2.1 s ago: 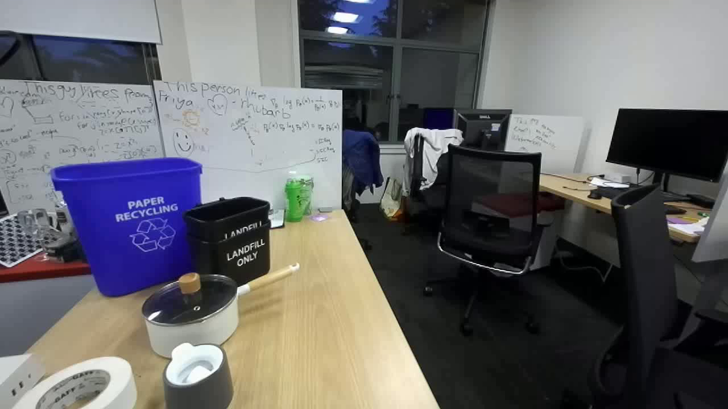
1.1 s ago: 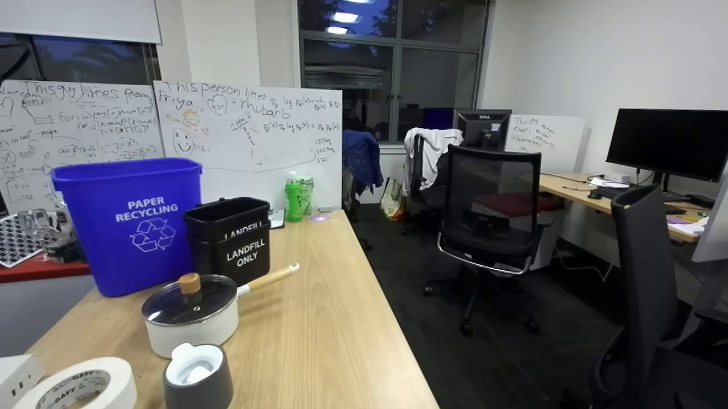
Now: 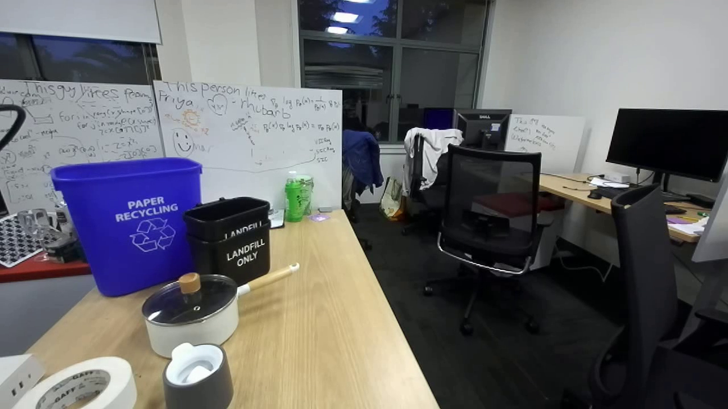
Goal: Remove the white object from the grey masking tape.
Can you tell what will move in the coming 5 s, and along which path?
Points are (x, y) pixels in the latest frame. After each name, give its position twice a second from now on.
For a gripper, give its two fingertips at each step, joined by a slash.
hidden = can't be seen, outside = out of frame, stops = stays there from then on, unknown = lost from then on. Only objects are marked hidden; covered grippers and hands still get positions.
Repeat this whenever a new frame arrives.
gripper: outside outside outside outside outside outside (9, 393)/outside outside/(28, 400) outside stops

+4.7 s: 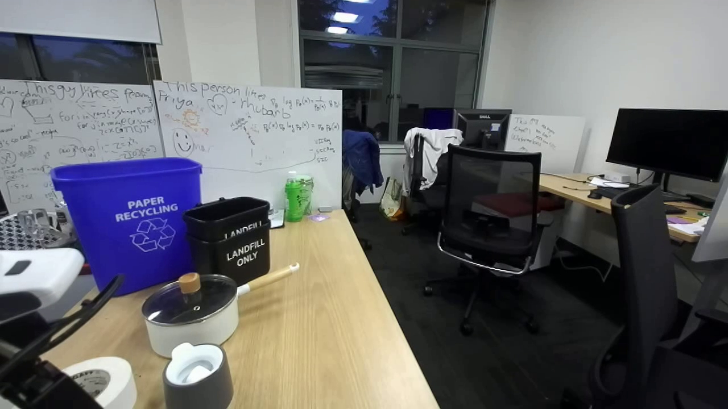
gripper: outside/(56, 408) outside outside/(84, 404) outside/(103, 399) outside/(143, 394) outside/(138, 403) outside/(132, 404) outside/(133, 403) (187, 392)/(155, 365) (193, 377)/(159, 353) (208, 361)/(172, 342)

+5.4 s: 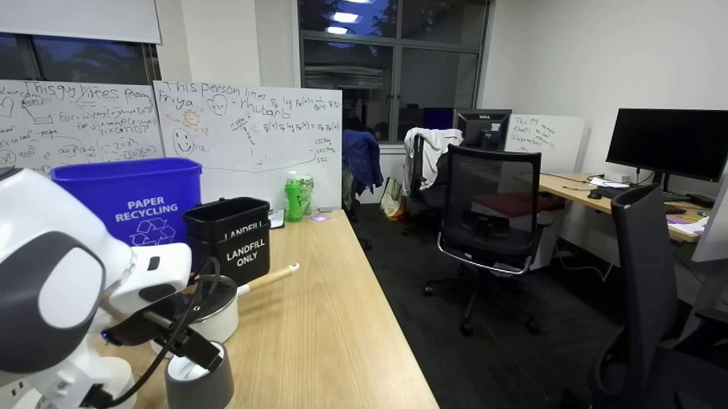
gripper: (215, 362)/(178, 344) (206, 355)/(171, 335) (207, 355)/(171, 334) (207, 355)/(171, 334) (207, 356)/(171, 335) (213, 365)/(176, 345) (226, 357)/(191, 342) (237, 340)/(204, 327) (241, 318)/(204, 306) (201, 310)/(156, 301) (216, 312)/(164, 313)

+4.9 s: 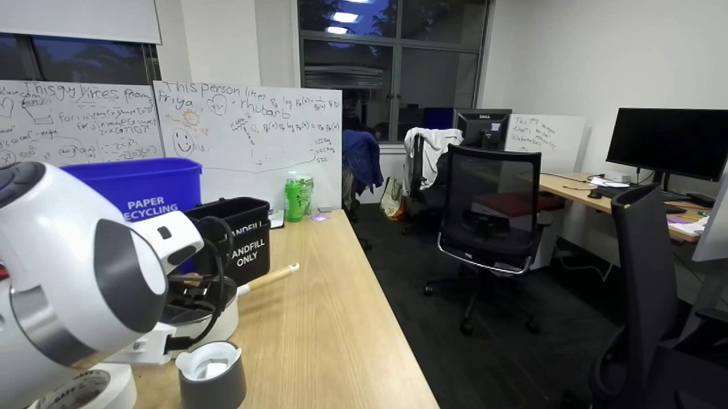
gripper: (216, 310)/(165, 309) (222, 328)/(165, 338) (242, 322)/(186, 337) (245, 339)/(188, 353) (254, 353)/(199, 360) (260, 346)/(209, 347) (255, 347)/(226, 345) (256, 357)/(232, 353) (263, 376)/(219, 362) (257, 370)/(216, 354) (264, 344)/(235, 334)

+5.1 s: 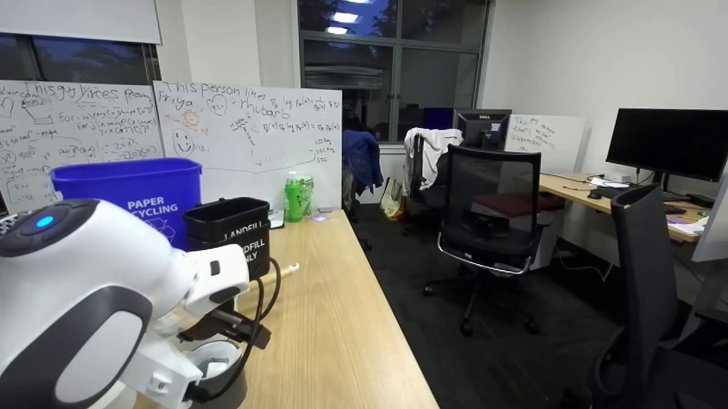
white plastic object: (210, 369) (205, 371) (201, 373) (201, 373) (202, 373) (205, 371) (213, 363) (218, 356) stops
grey masking tape roll: (213, 381) (207, 382) (205, 384) (205, 384) (205, 384) (209, 382) (216, 375) (220, 368) stops
gripper: (265, 341)/(239, 332) (263, 349)/(234, 338) (263, 362)/(222, 345) (253, 362)/(212, 344) (247, 367)/(205, 351) (252, 368)/(222, 357) (249, 358)/(238, 354) (246, 354)/(240, 352) (244, 350)/(236, 348) (252, 351)/(222, 342) (255, 346)/(223, 336)

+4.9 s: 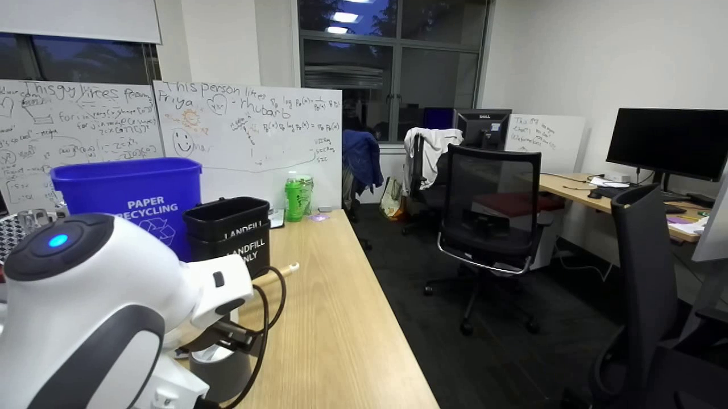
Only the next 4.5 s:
white plastic object: (217, 354) (217, 354) (215, 355) (215, 356) (215, 356) (218, 356) (229, 352) (245, 346) (255, 336) (254, 318)
grey masking tape roll: (220, 367) (220, 367) (219, 368) (218, 368) (218, 368) (221, 369) (233, 368) (251, 366) (264, 368) (271, 370)
gripper: (256, 348)/(222, 338) (253, 342)/(225, 334) (243, 349)/(219, 342) (242, 345)/(227, 342) (242, 344)/(229, 341) (242, 340)/(241, 340) (249, 335)/(248, 335) (266, 316)/(265, 316) (277, 319)/(276, 319) (277, 291)/(276, 290)

